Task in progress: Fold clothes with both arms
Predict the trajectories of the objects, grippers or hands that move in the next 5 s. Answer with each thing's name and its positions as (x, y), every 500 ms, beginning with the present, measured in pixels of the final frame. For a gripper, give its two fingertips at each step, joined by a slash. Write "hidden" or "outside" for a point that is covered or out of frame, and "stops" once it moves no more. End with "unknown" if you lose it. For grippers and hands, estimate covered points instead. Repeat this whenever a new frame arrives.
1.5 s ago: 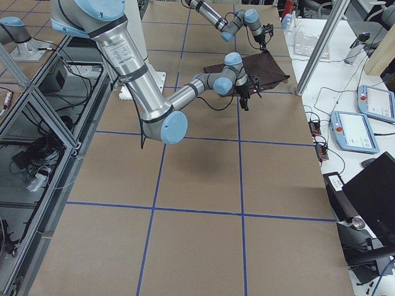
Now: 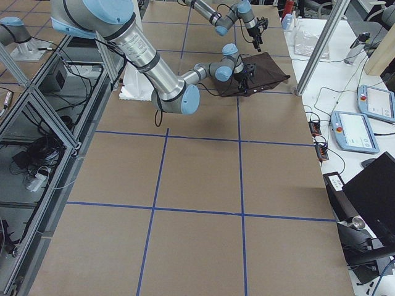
dark brown shirt: (249, 74) (248, 74) (247, 74) (247, 75) (238, 82) (228, 90) (222, 95) stops
robot's left gripper: (261, 45)/(259, 52) (260, 45)/(258, 52) (260, 45)/(258, 52) (260, 45)/(258, 53) (259, 46)/(258, 53) (258, 47)/(256, 54) (254, 48)/(252, 54) (244, 44)/(242, 49) (242, 44)/(240, 49) stops
robot's right gripper: (247, 88)/(246, 94) (246, 92)/(245, 97) (245, 94)/(245, 95) (243, 93)/(243, 93) (222, 99)/(222, 99) (204, 109)/(204, 110) (200, 103)/(200, 110) (191, 97)/(193, 107) (183, 97)/(186, 106) (181, 103)/(182, 107) (181, 103)/(182, 105)

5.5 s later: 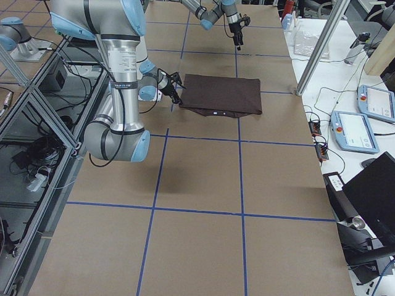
robot's right gripper: (181, 102)/(182, 104) (182, 102)/(182, 103) (182, 103)/(182, 103) (181, 111)/(181, 111) (178, 113)/(178, 116) (180, 104)/(180, 115) (185, 108)/(187, 117) (187, 108)/(189, 116) (189, 110)/(192, 118) (190, 113)/(193, 121) (194, 120)/(198, 127)

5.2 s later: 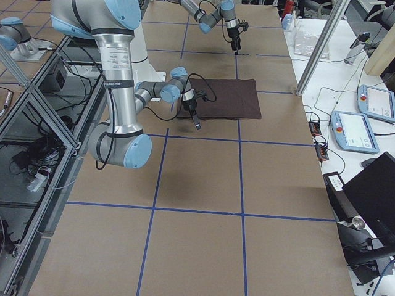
robot's left gripper: (239, 51)/(236, 56) (235, 52)/(232, 56) (217, 57)/(216, 60) (196, 68)/(198, 69) (187, 75)/(189, 77) (184, 77)/(186, 79) (181, 78)/(183, 80) (181, 78)/(183, 80) stops
robot's right gripper: (196, 121)/(199, 129) (200, 112)/(203, 123) (200, 101)/(200, 115) (202, 100)/(200, 114) stops

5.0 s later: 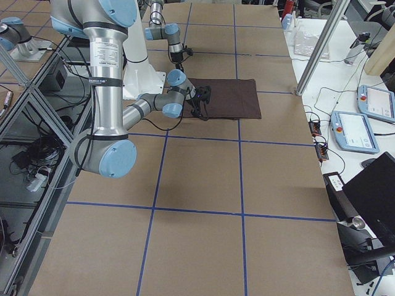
dark brown shirt: (218, 99) (218, 99) (218, 99) (218, 99) (218, 99) (219, 99) (219, 98) (220, 98) (213, 94) (205, 89) (200, 85)
robot's left gripper: (182, 81)/(182, 81) (182, 81)/(182, 81) (182, 81)/(182, 81) (182, 80)/(182, 81) (182, 80)/(182, 81) (182, 80)/(182, 80) (182, 80)/(182, 80) (182, 80)/(182, 81) (183, 78)/(183, 78) (183, 60)/(183, 60) (180, 46)/(180, 46)
robot's right gripper: (204, 101)/(202, 116) (203, 101)/(198, 113) (197, 98)/(190, 108) (188, 99)/(179, 108) (183, 105)/(175, 113) (183, 107)/(176, 114) (183, 107)/(178, 112) (183, 107)/(182, 107) (186, 103)/(185, 104) (184, 87)/(184, 87) (175, 72)/(175, 72)

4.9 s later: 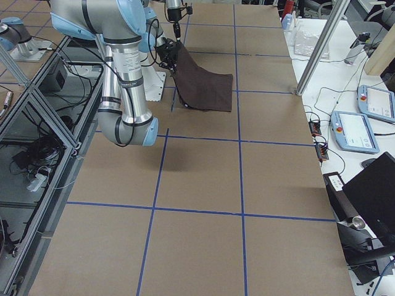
dark brown shirt: (199, 84) (204, 86) (208, 88) (210, 90) (211, 91) (213, 92) stops
robot's left gripper: (179, 46)/(179, 46) (195, 51)/(195, 51) (215, 58)/(215, 58) (224, 67)/(224, 67) (226, 70)/(226, 70) (226, 70)/(227, 71) (230, 65)/(230, 69) stops
robot's right gripper: (175, 72)/(175, 72) (185, 75)/(185, 76) (207, 83)/(207, 83) (220, 90)/(220, 91) (227, 96)/(227, 96) (228, 99)/(228, 100) (229, 92)/(226, 98) (223, 87)/(219, 96) (223, 94)/(221, 102) (240, 106)/(237, 114) (252, 97)/(250, 106)

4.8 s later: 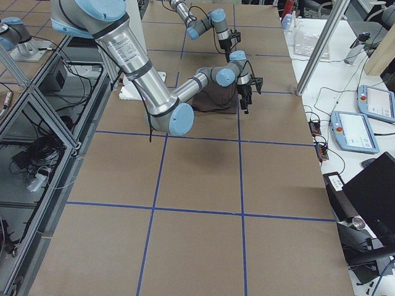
robot's left gripper: (231, 61)/(231, 67) (230, 68)/(231, 74) (227, 72)/(228, 79) (228, 74)/(229, 81) (231, 75)/(232, 83) (238, 70)/(240, 77) (240, 68)/(241, 75) (230, 75)/(231, 83) (228, 77)/(229, 84) (228, 76)/(227, 84) (230, 75)/(229, 83)
robot's right gripper: (250, 104)/(247, 113) (252, 91)/(250, 102) stops

